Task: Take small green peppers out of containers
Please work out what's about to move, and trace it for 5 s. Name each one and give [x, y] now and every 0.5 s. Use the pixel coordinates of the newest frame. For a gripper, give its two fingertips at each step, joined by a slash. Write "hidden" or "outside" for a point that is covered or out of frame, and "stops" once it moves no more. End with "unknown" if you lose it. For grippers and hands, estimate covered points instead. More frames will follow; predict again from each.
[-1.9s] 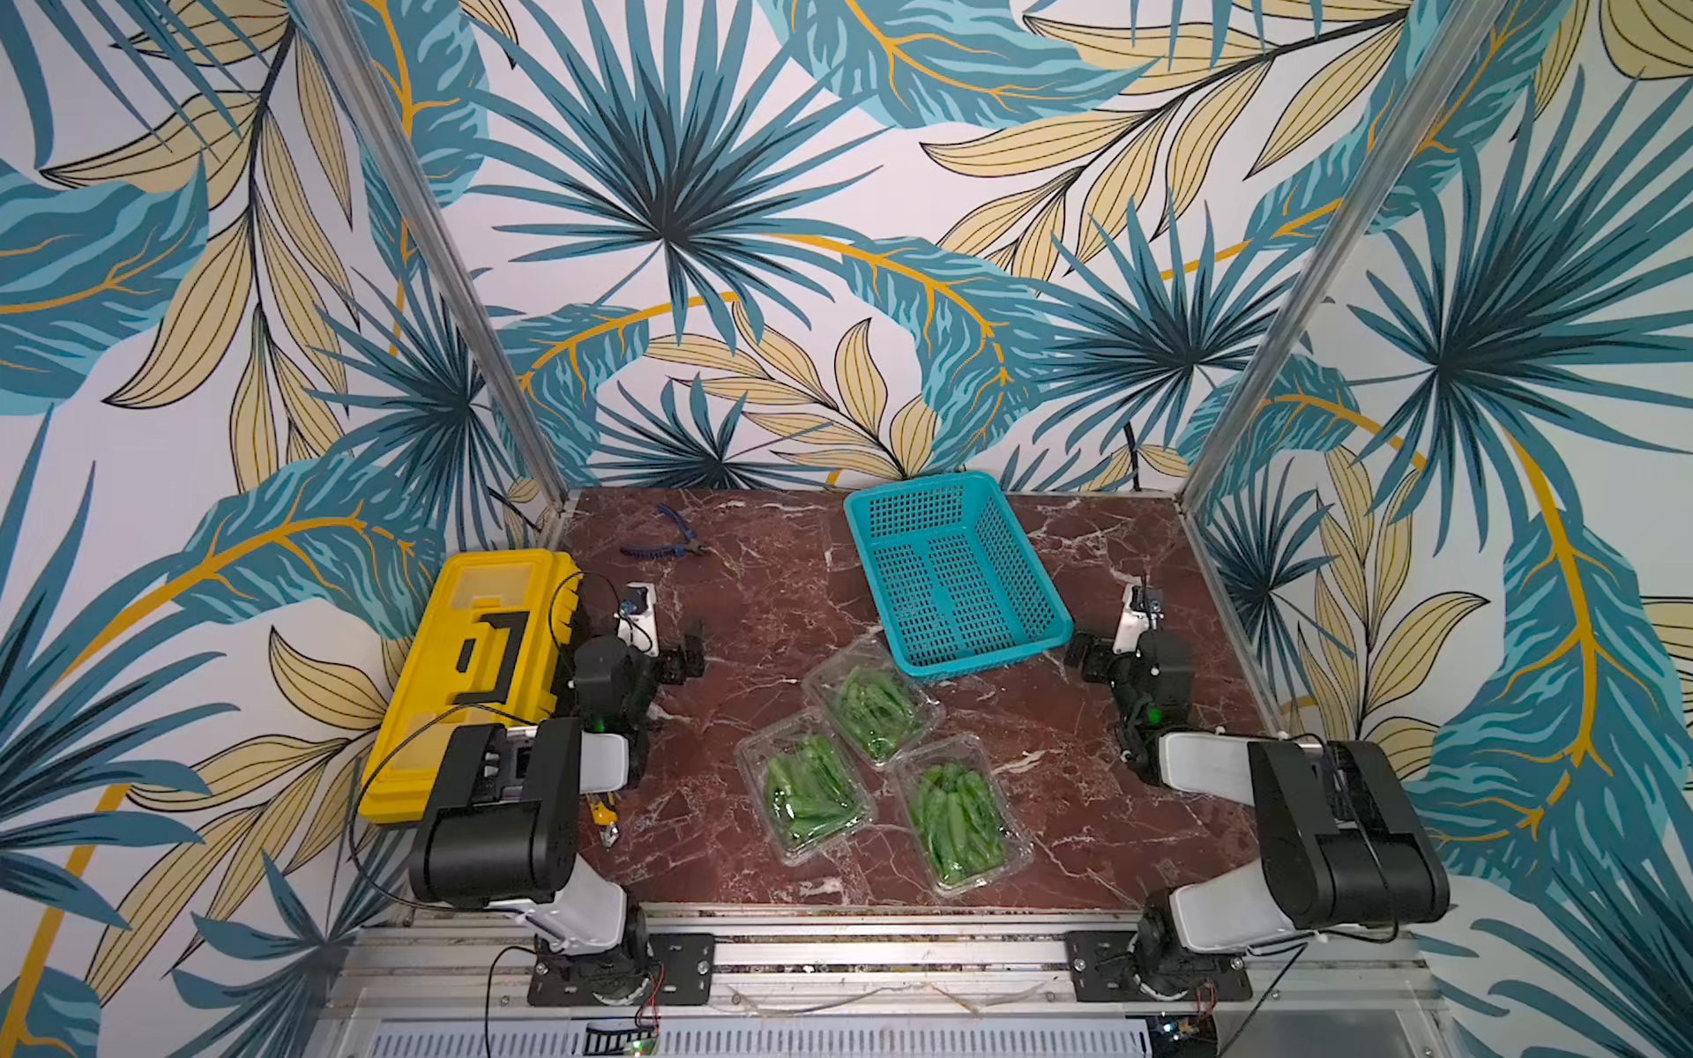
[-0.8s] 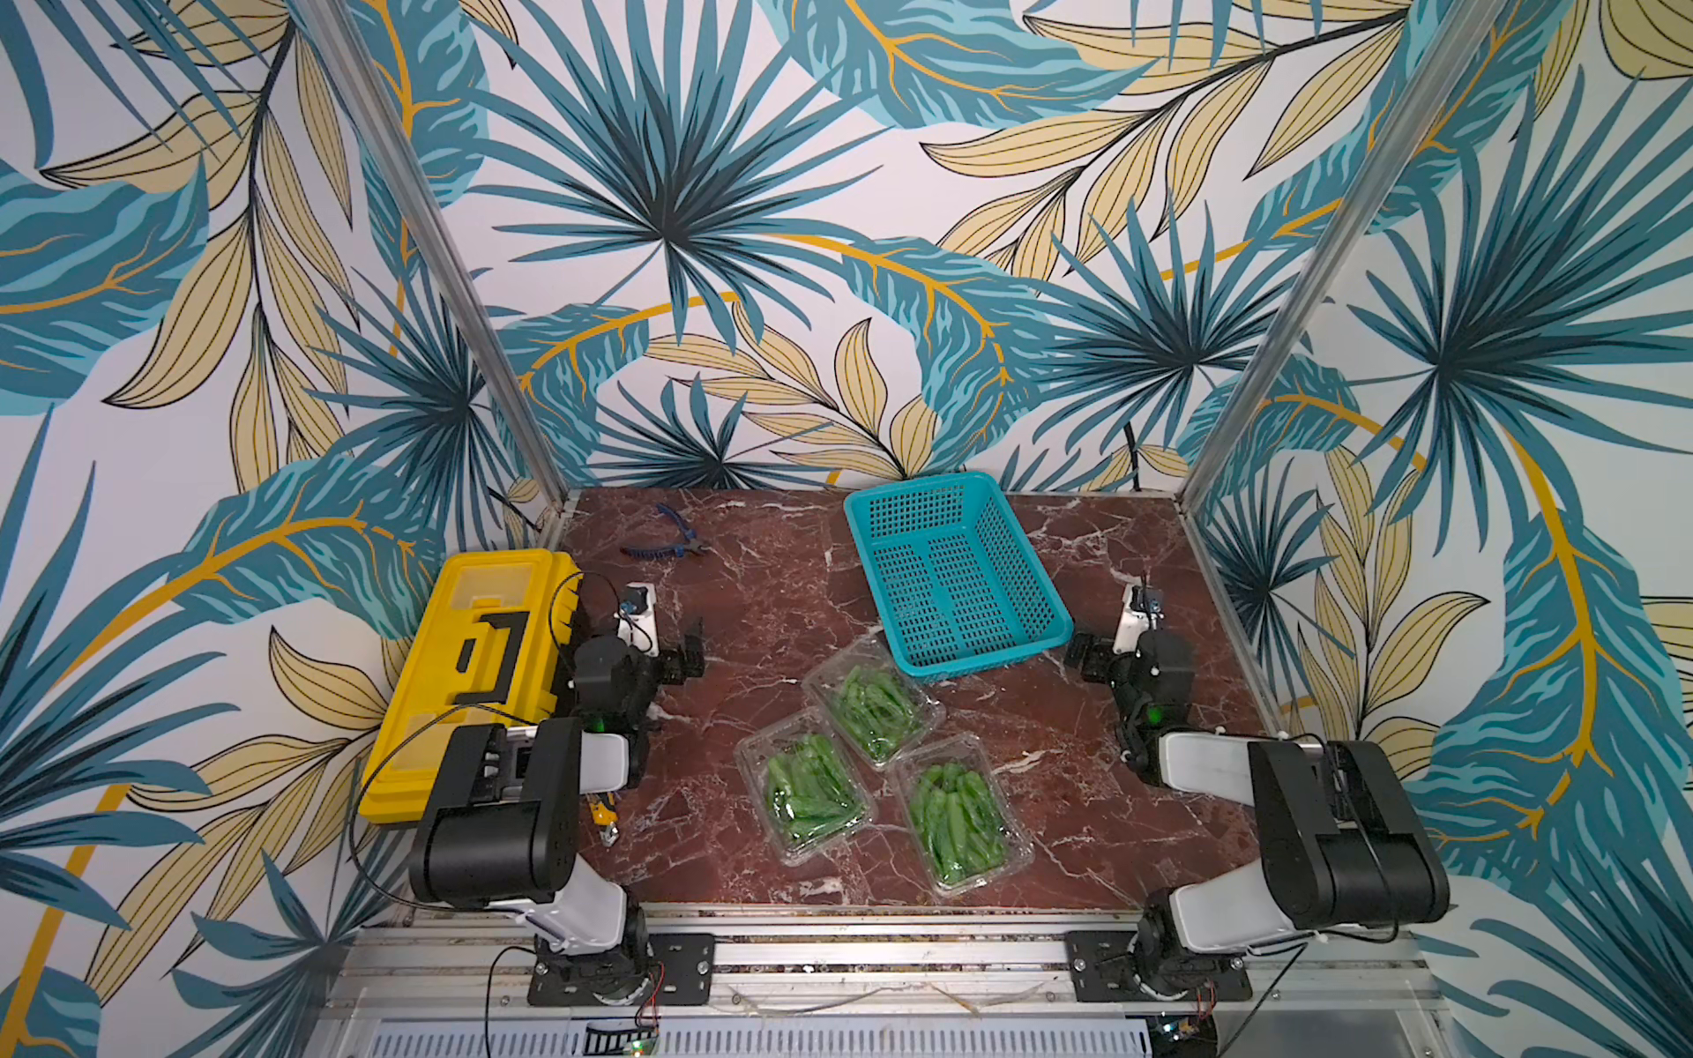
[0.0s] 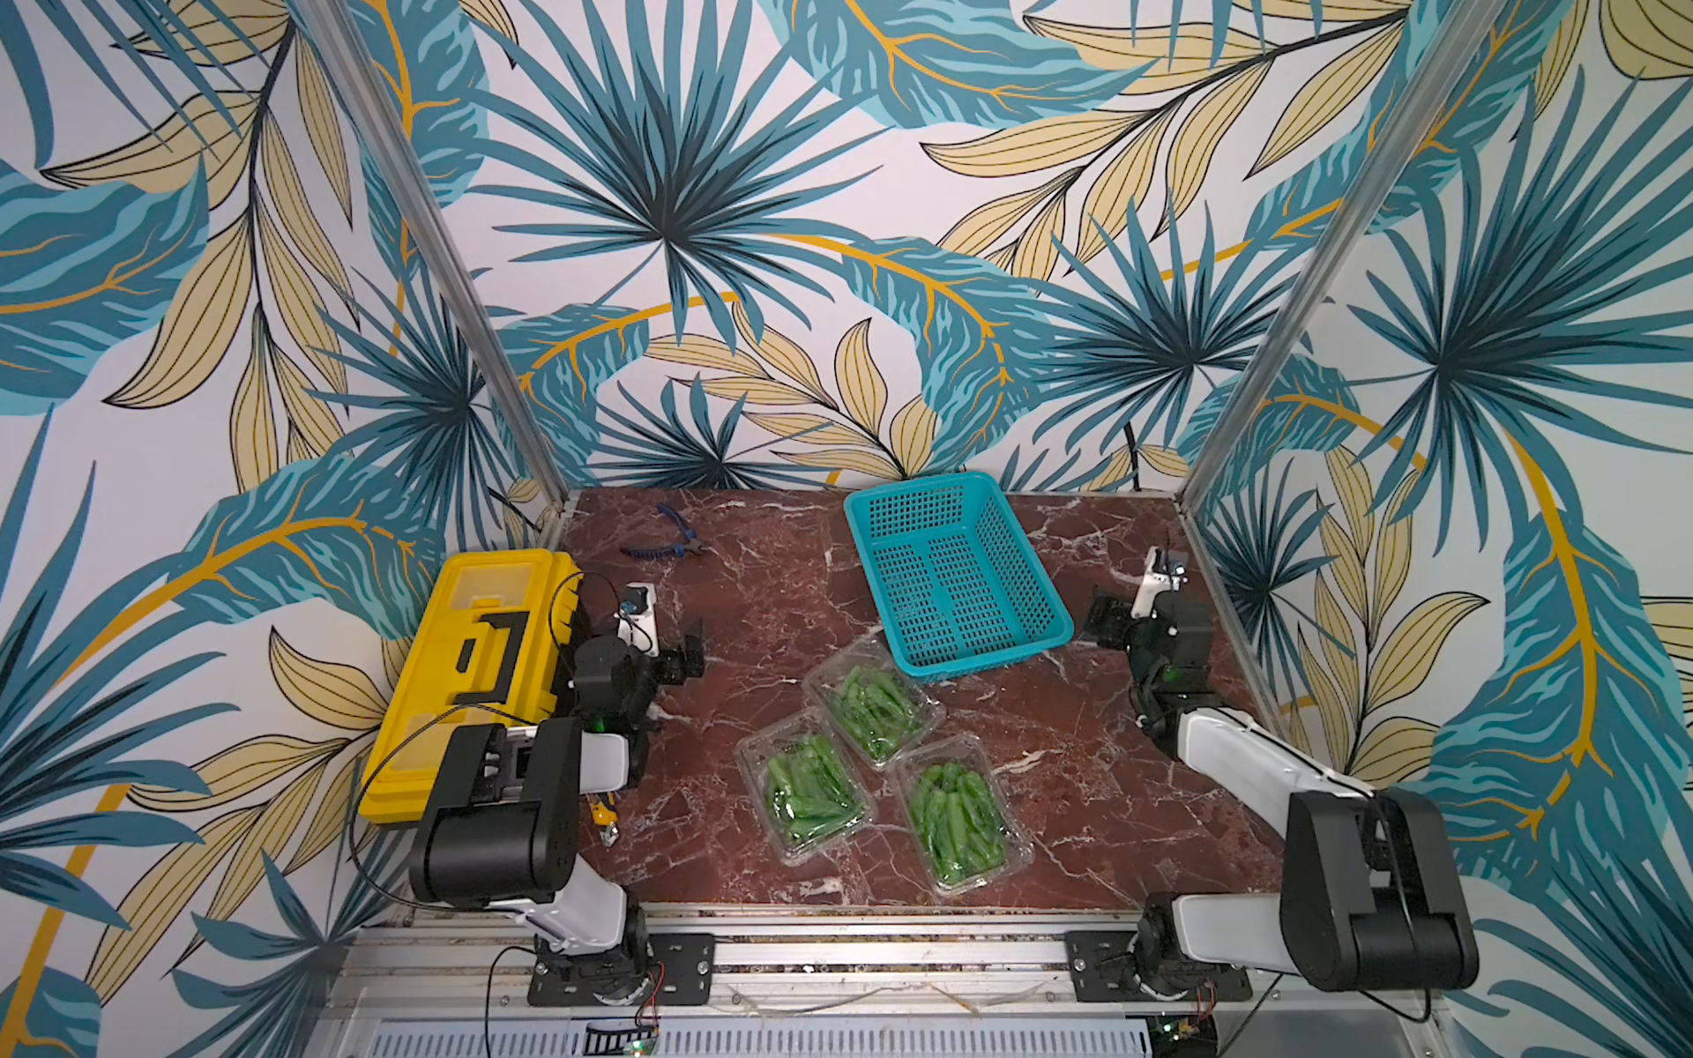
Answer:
teal plastic basket: [955, 571] [955, 571] [955, 571] [955, 571] [955, 571] [955, 571] [955, 571] [992, 551] stops
left gripper: [696, 624]/[696, 651] [680, 598]/[688, 632] [788, 600]/[790, 632] [840, 604]/[840, 636] [854, 611]/[854, 643] [844, 603]/[846, 637] [836, 603]/[839, 637] [849, 632]/[850, 664] [862, 640]/[861, 671] stops
right gripper: [1092, 603]/[1090, 632] [1079, 600]/[1077, 632] [938, 589]/[941, 621] [883, 579]/[889, 611] [894, 592]/[899, 627] [889, 603]/[894, 637] [876, 611]/[884, 648] [931, 611]/[936, 644] [910, 640]/[918, 671] [885, 660]/[895, 691] [880, 656]/[890, 686]

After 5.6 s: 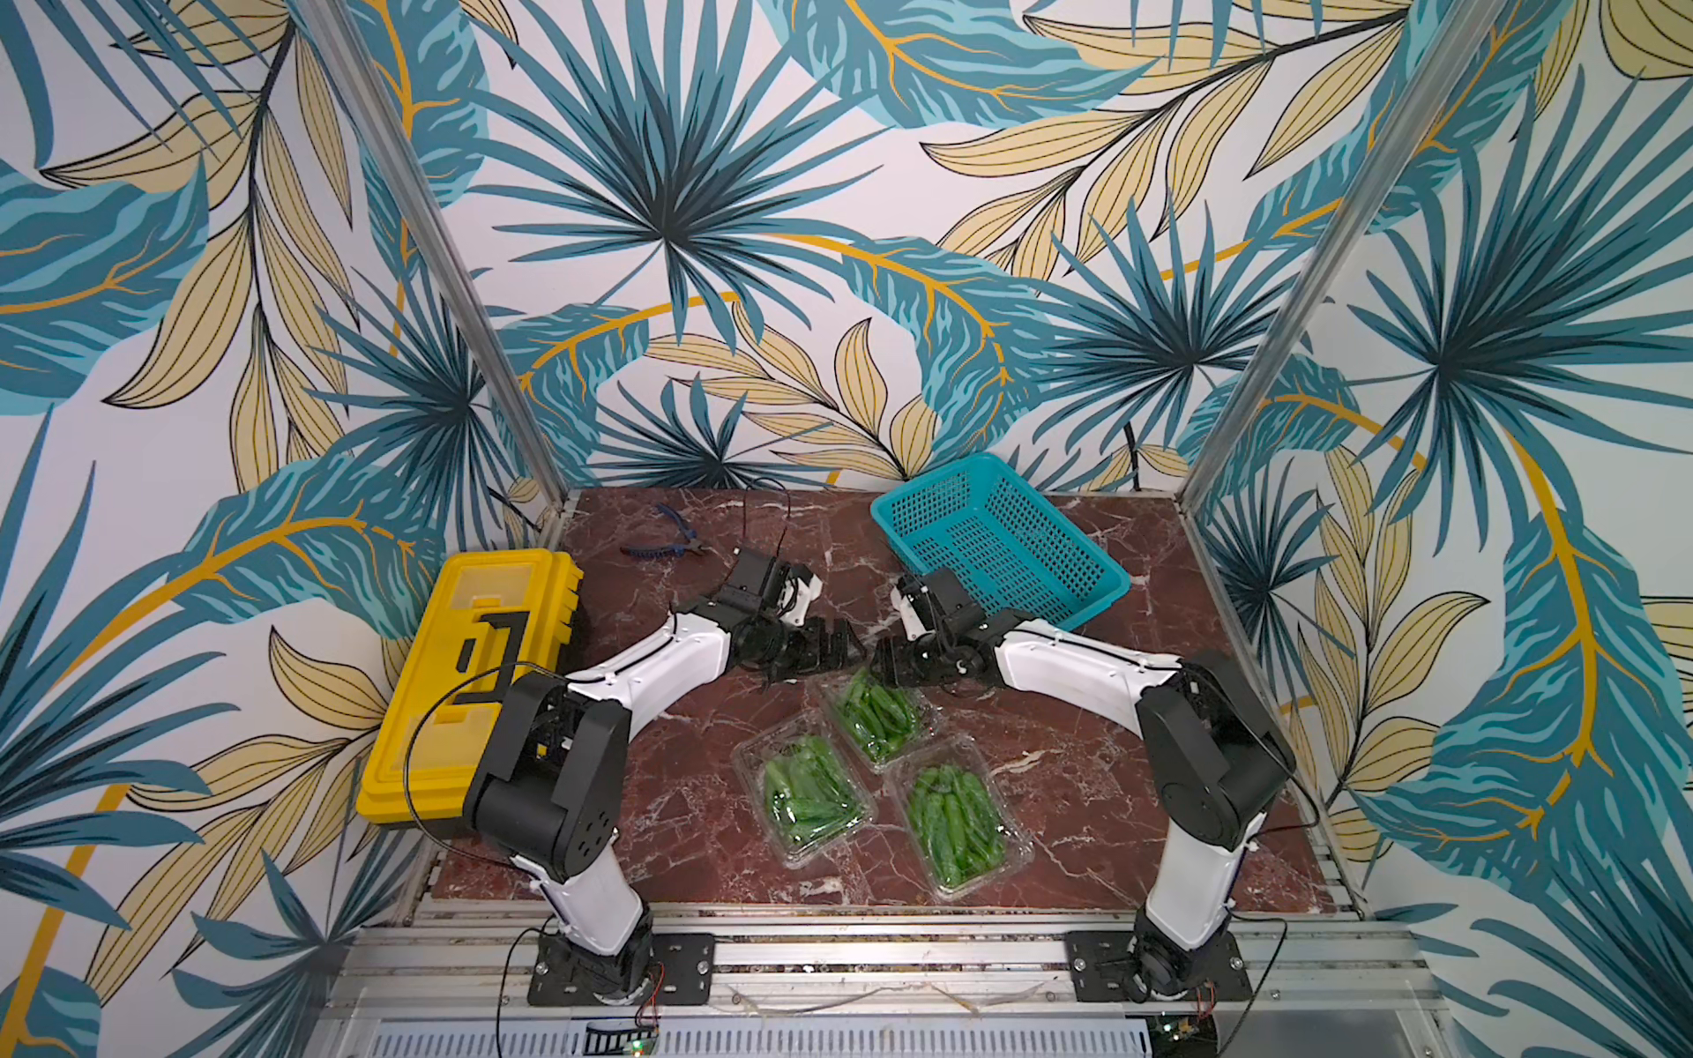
clear clamshell of green peppers: [878, 712] [879, 716] [872, 704] [859, 688] [856, 688] [855, 687] stops
small green pepper: [878, 709] [879, 713] [872, 701] [859, 685] stops
small green pepper: [889, 712] [890, 716] [883, 705] [869, 690] stops
left gripper: [860, 632]/[862, 659] [858, 660]/[858, 686] [858, 644]/[858, 669] [854, 616]/[856, 637] [859, 607]/[860, 630] [861, 600]/[861, 624] [854, 600]/[856, 626] [848, 600]/[850, 627] [851, 610]/[854, 634] stops

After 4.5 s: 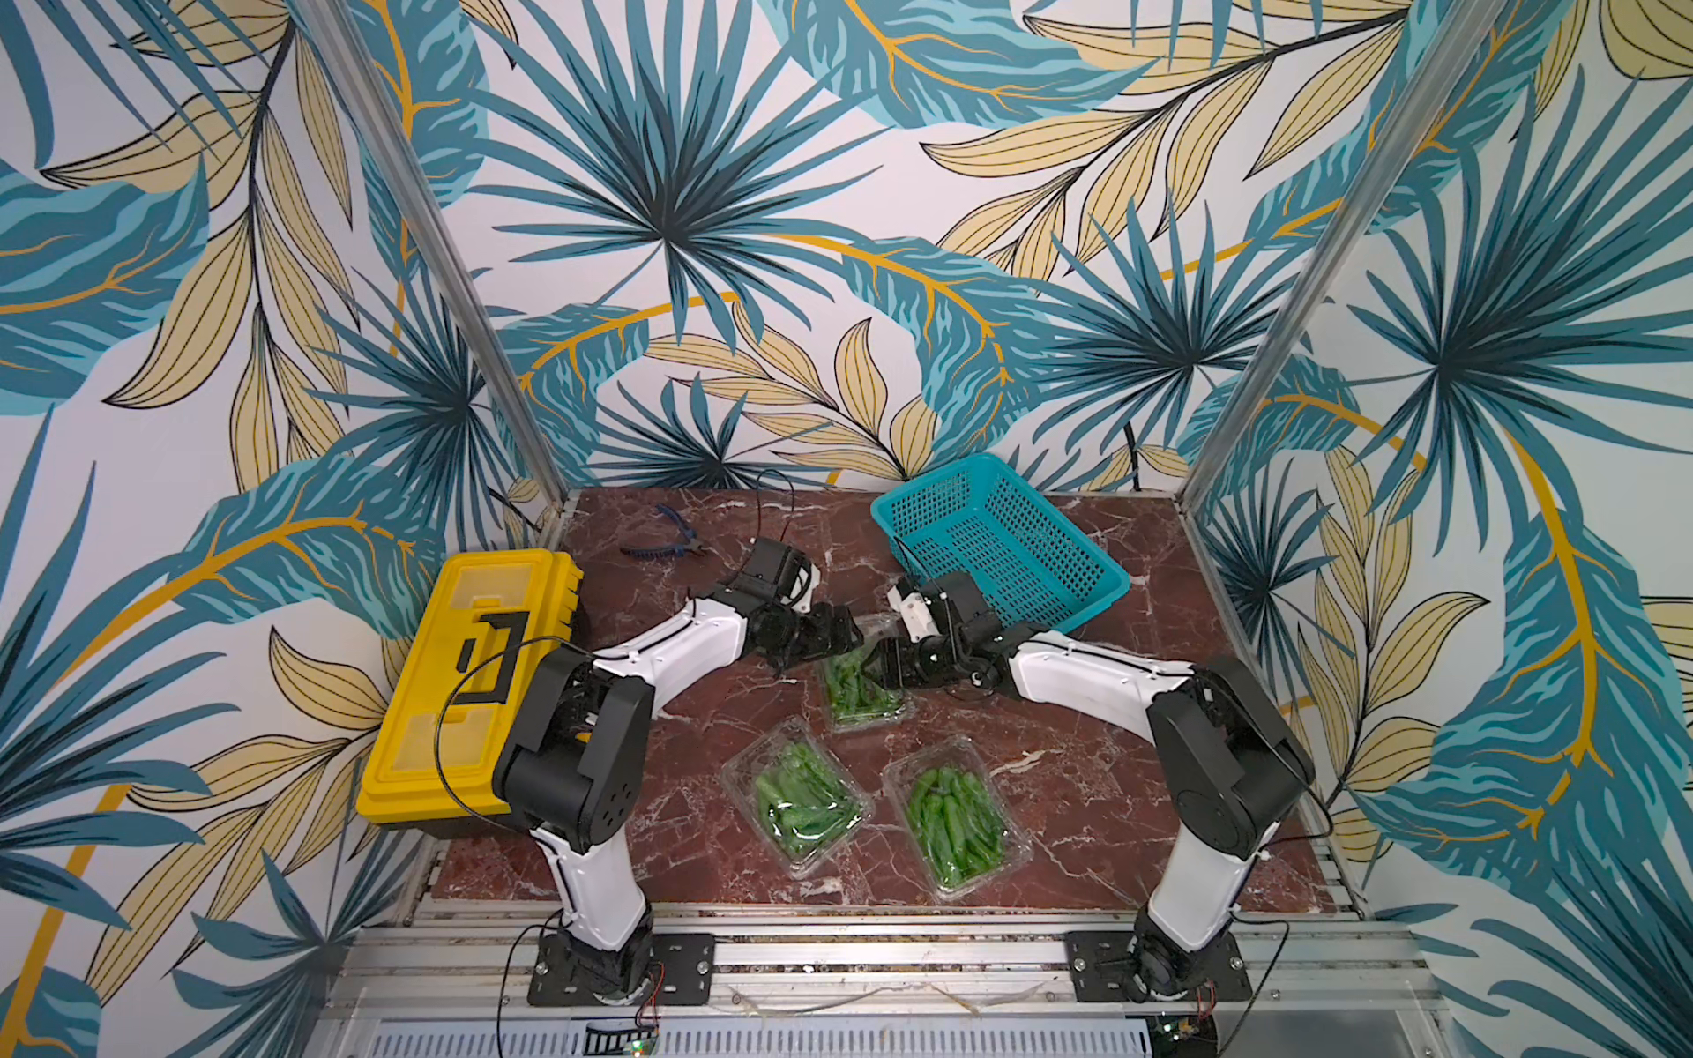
clear clamshell of green peppers: [862, 680] [854, 674] [852, 672] [849, 669] [851, 666] [849, 661] [849, 656] [852, 653] stops
left gripper: [857, 622]/[860, 643] [860, 611]/[863, 632] [865, 606]/[865, 632] [886, 624]/[878, 653] [892, 638]/[876, 666] [892, 643]/[876, 678] [894, 651]/[881, 691] [894, 658]/[878, 701] [892, 654]/[876, 696] [896, 646]/[883, 686] [899, 642]/[886, 681]
right gripper: [865, 659]/[878, 682] [868, 656]/[881, 680] [873, 653]/[886, 677] [873, 643]/[886, 664] [881, 637]/[892, 660] [884, 632]/[894, 656] [886, 629]/[897, 653] stops

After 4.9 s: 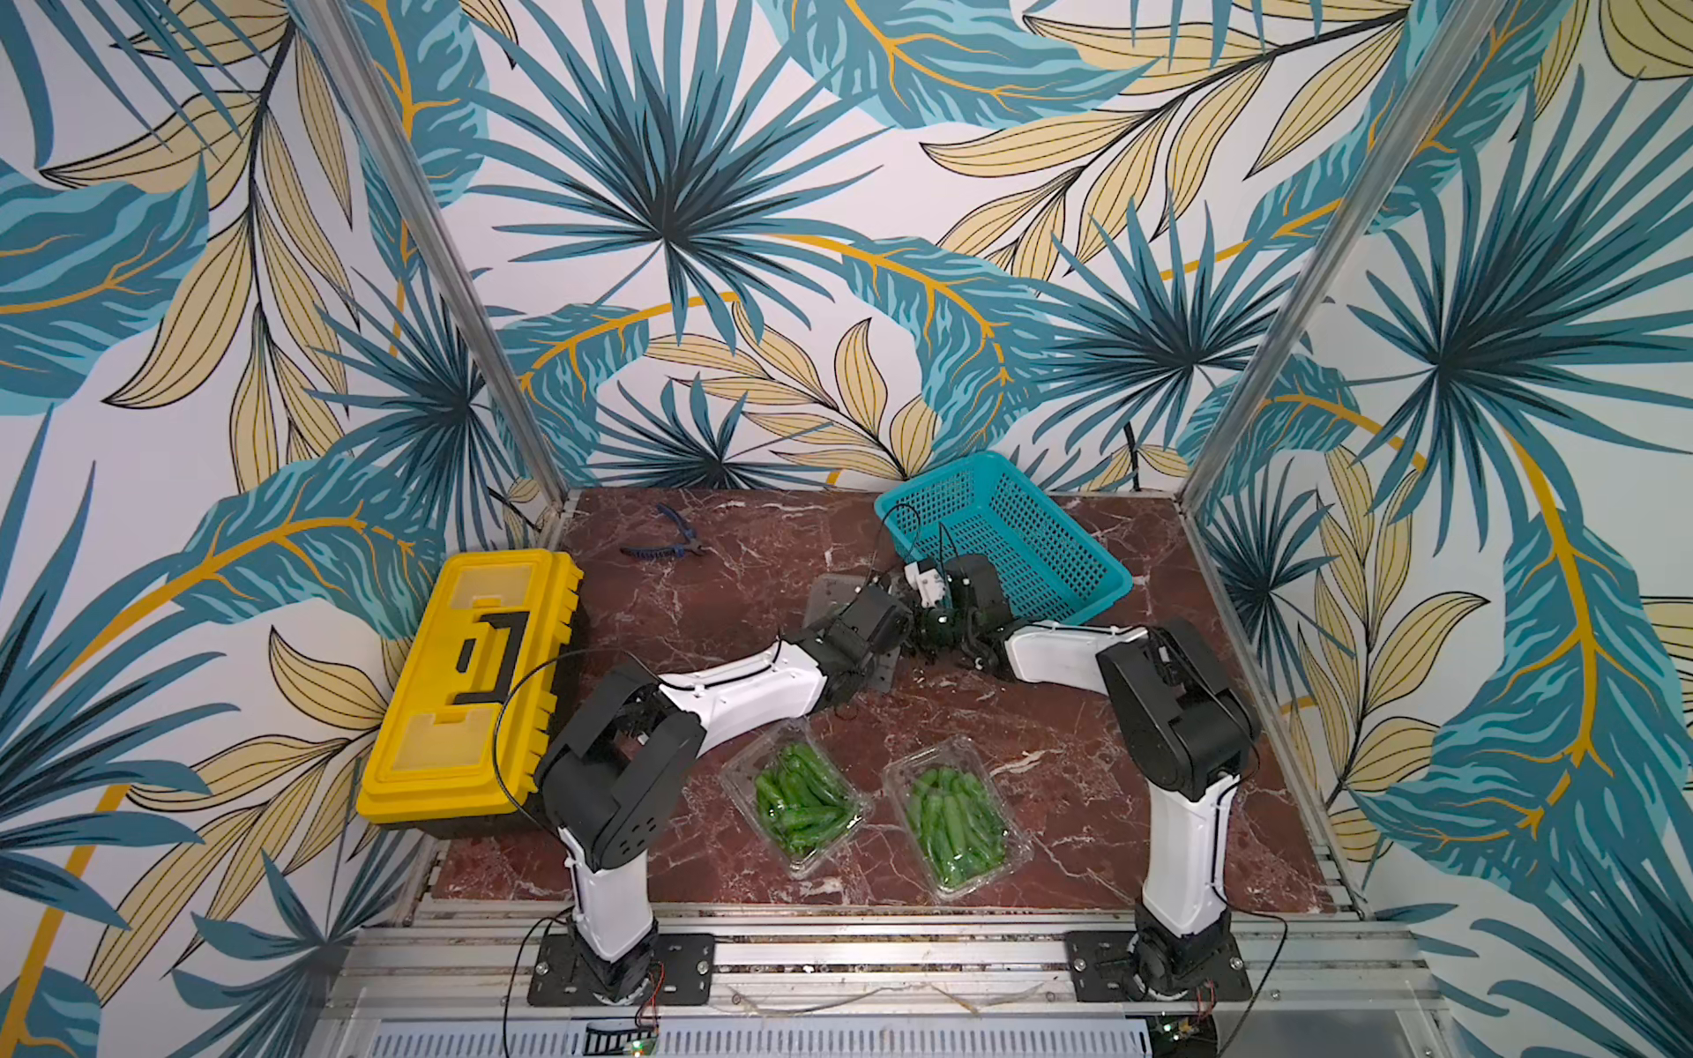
left gripper: [899, 643]/[886, 682] [897, 637]/[886, 677] [886, 630]/[873, 672] [886, 630]/[873, 672] [885, 631]/[873, 673] [884, 630]/[873, 671] [869, 609]/[864, 644] [852, 589]/[851, 622] [835, 585]/[836, 619] [824, 594]/[826, 630] [819, 591]/[819, 633]
right gripper: [897, 624]/[905, 651] [894, 622]/[902, 648] [886, 616]/[897, 643] [878, 611]/[892, 635] [882, 623]/[893, 645] [885, 630]/[896, 651] [896, 630]/[905, 652] [903, 630]/[911, 653] [895, 618]/[903, 643] [866, 598]/[875, 623] [830, 594]/[843, 615]

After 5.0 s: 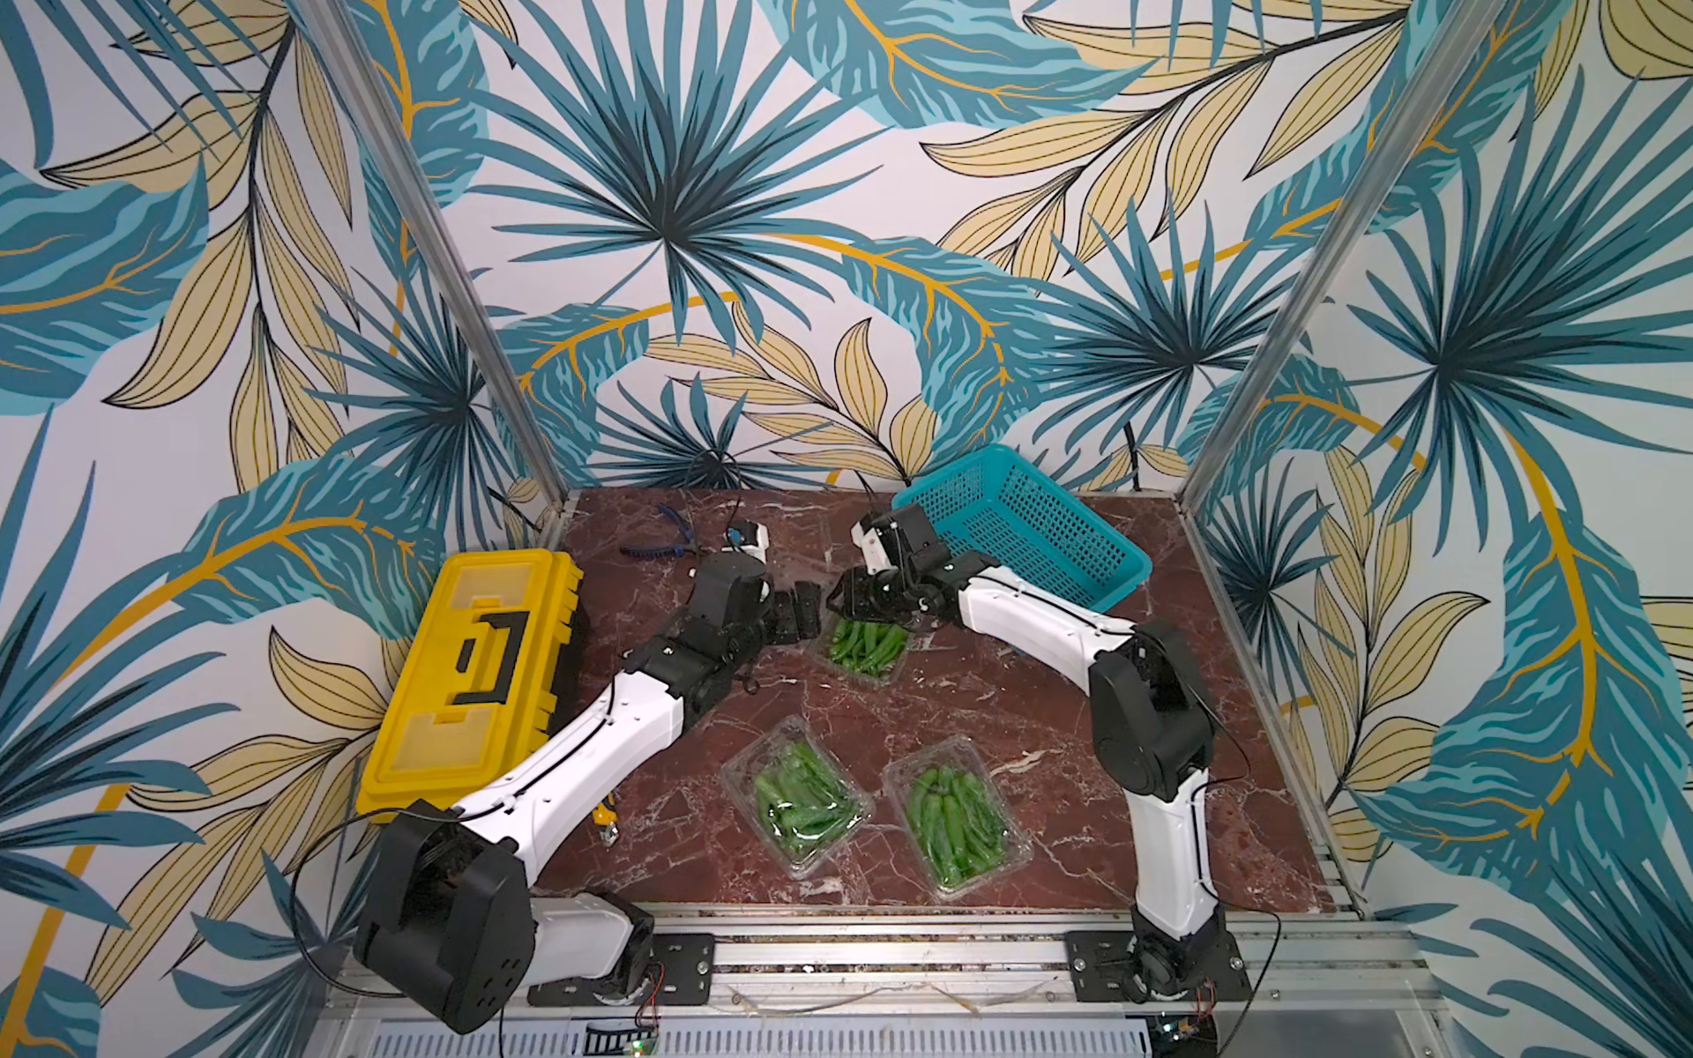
teal plastic basket: [1021, 542] [1021, 542] [1021, 542] [1021, 542] [1021, 542] [1021, 542] [1021, 542] [1021, 550] [1021, 552] [1017, 555] [967, 563]
small green pepper: [862, 637] [860, 635] [860, 632] [865, 625] [920, 563] hidden hidden hidden hidden [984, 603] [943, 611]
left gripper: [817, 590]/[817, 632] [837, 612]/[837, 647] [856, 619]/[851, 653] [860, 621]/[854, 656] [885, 615]/[875, 651] [894, 620]/[884, 653] [892, 629]/[872, 658] [886, 627]/[863, 659] [888, 625]/[864, 654] [891, 624]/[867, 653] [886, 607]/[864, 634]
right gripper: [828, 592]/[841, 614] [860, 617]/[869, 641] [860, 621]/[870, 645] [860, 612]/[870, 638] [926, 556]/[931, 587] [980, 570]/[981, 600] [992, 586]/[992, 615] [990, 592]/[992, 621] [996, 590]/[996, 620] [982, 598]/[988, 623] [931, 612]/[943, 634]

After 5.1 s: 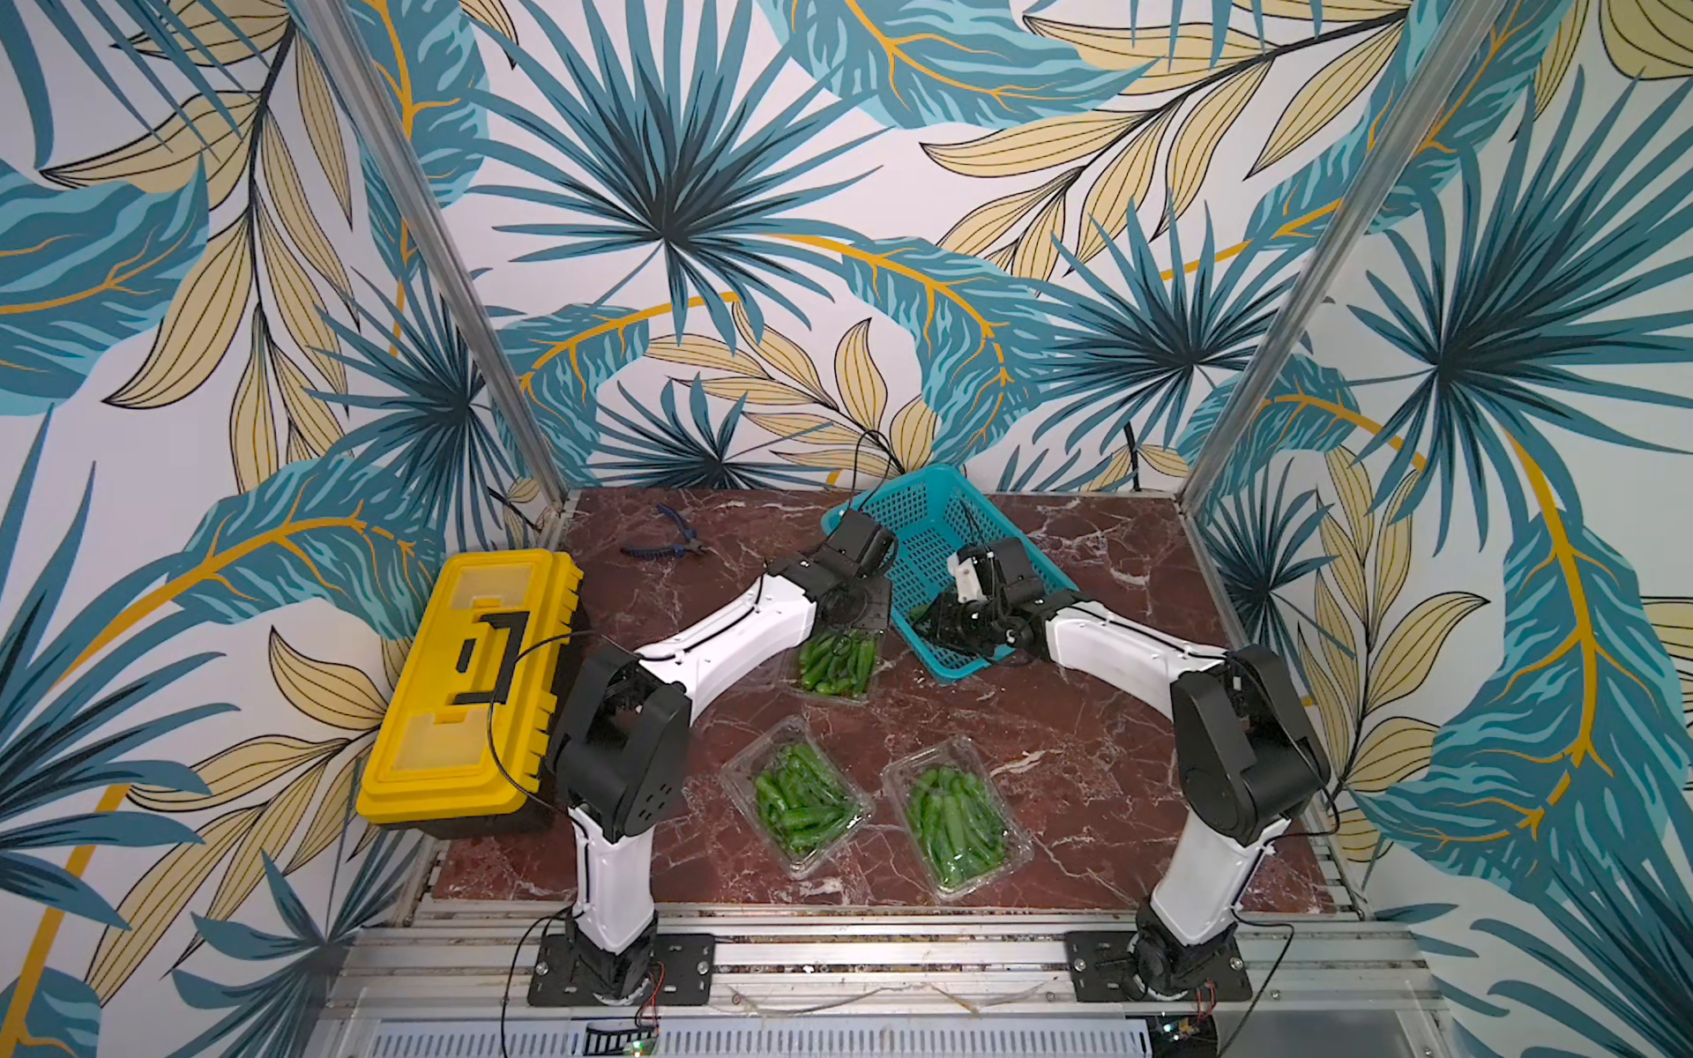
small green pepper: [846, 656] [833, 656] [833, 656] [833, 656] [825, 656] [823, 656] [820, 653] [821, 640] [822, 622] stops
left gripper: [884, 600]/[862, 627] [886, 569]/[881, 608] [934, 529]/[926, 563] [894, 497]/[892, 537] [799, 592]/[791, 622] [799, 592]/[791, 622] [799, 592]/[791, 622] [801, 595]/[793, 625] [803, 600]/[795, 632] stops
right gripper: [915, 616]/[928, 637] [918, 614]/[931, 635] [968, 606]/[968, 637] [939, 619]/[942, 659] [841, 648]/[852, 680] [828, 653]/[841, 682] [820, 651]/[833, 677] [830, 640]/[842, 669] [836, 623]/[846, 659] [836, 614]/[846, 654] [815, 632]/[839, 659]

